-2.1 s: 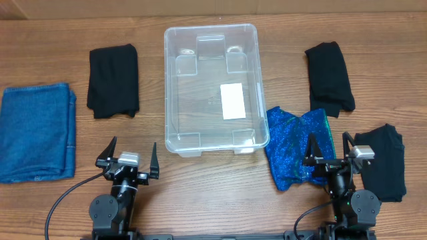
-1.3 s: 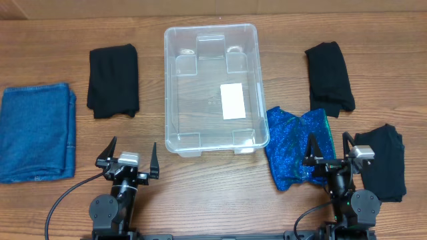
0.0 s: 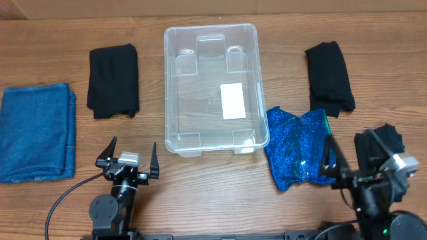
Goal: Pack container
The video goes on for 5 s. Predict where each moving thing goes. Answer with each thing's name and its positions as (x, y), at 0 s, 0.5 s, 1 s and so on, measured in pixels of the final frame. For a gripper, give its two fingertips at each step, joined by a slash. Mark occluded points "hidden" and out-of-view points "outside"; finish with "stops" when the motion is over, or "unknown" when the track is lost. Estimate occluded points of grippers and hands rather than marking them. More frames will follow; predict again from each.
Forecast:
folded black cloth: (330, 79) (330, 79) (330, 79) (330, 79) (330, 79) (329, 79) (329, 79) (328, 79) (328, 79) (328, 80) (318, 65)
robot's right gripper: (330, 133)/(368, 128) (317, 63)/(352, 64) (344, 60)/(374, 61) (359, 63)/(382, 82) (342, 68)/(368, 69) (326, 78)/(350, 77) (320, 80)/(344, 79) (323, 77)/(346, 77) (319, 78)/(340, 80) (327, 79)/(335, 81) (320, 60)/(321, 61)

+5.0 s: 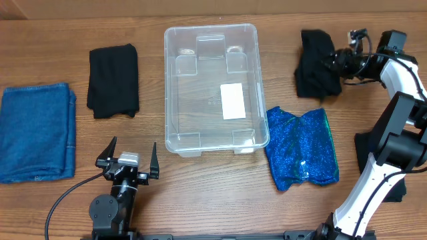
folded black cloth: (318, 65) (308, 30) (202, 57) (200, 70) (198, 83) (199, 86) (200, 87) stops
robot's right gripper: (320, 60)/(321, 61) (303, 14)/(304, 15) (196, 51)/(199, 51) (193, 70)/(195, 70) (185, 72)/(196, 75) (207, 70)/(230, 71) (214, 85)/(237, 84) (211, 63)/(236, 57) (206, 82)/(206, 82) (204, 83)/(204, 83) (195, 78)/(197, 77)

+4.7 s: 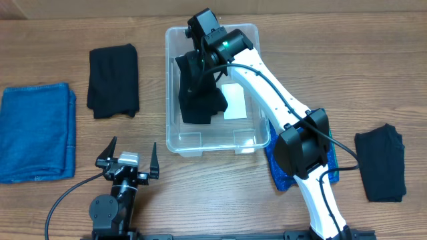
robot's right gripper: (196, 66)/(197, 66) (196, 84)/(197, 84) (199, 82)/(202, 82) (202, 93)/(206, 93) (194, 69)/(199, 68) (195, 73)/(205, 72) (292, 25)/(317, 31) outside (399, 153)/(397, 184) (387, 170)/(387, 171) (383, 174)/(383, 174)

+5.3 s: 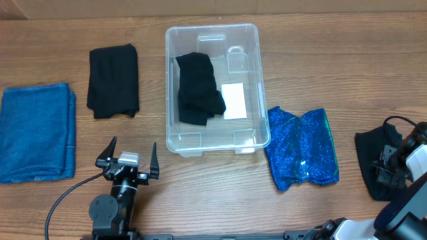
folded black cloth: (382, 163) (371, 121) (356, 108) (356, 109) (356, 109) (356, 109) (365, 104) (373, 101) (373, 101) (374, 101) (378, 100)
robot's right gripper: (382, 172)/(382, 173) (363, 119)/(363, 124) (362, 80)/(373, 90) (343, 105)/(377, 111) (337, 119)/(370, 123) (334, 122)/(366, 122) (348, 113)/(381, 111) (361, 110)/(394, 109) (349, 106)/(380, 101) (356, 105)/(385, 99) (368, 107)/(381, 106)

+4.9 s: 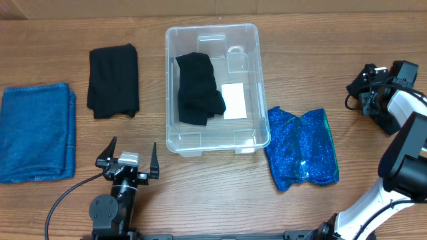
folded black cloth: (378, 100) (371, 87) (337, 56) (282, 30) (255, 54) (239, 72) (228, 79) (226, 81) (227, 80) (229, 79) (231, 79)
robot's right gripper: (366, 107)/(384, 105) (369, 102)/(370, 102) (364, 46)/(365, 47) (277, 31)/(278, 31) (249, 53)/(249, 53) (241, 66)/(241, 66) (218, 68)/(241, 75) (209, 72)/(215, 72) (225, 85)/(229, 84) (209, 60)/(218, 60) (219, 64)/(229, 64)

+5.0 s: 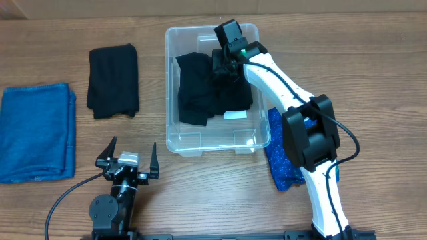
blue sequined cloth: (301, 148) (301, 148) (301, 148) (301, 148) (301, 148) (301, 148) (301, 142) (299, 115) (298, 107) stops
robot's right gripper: (219, 64)/(229, 64) (218, 69)/(229, 69) (250, 13)/(286, 21) (333, 52)/(359, 87) (332, 130)/(344, 167) (300, 161)/(308, 193) (296, 149)/(302, 180) (309, 104)/(323, 128) (312, 118)/(330, 140) (306, 116)/(322, 138) (305, 112)/(320, 133)

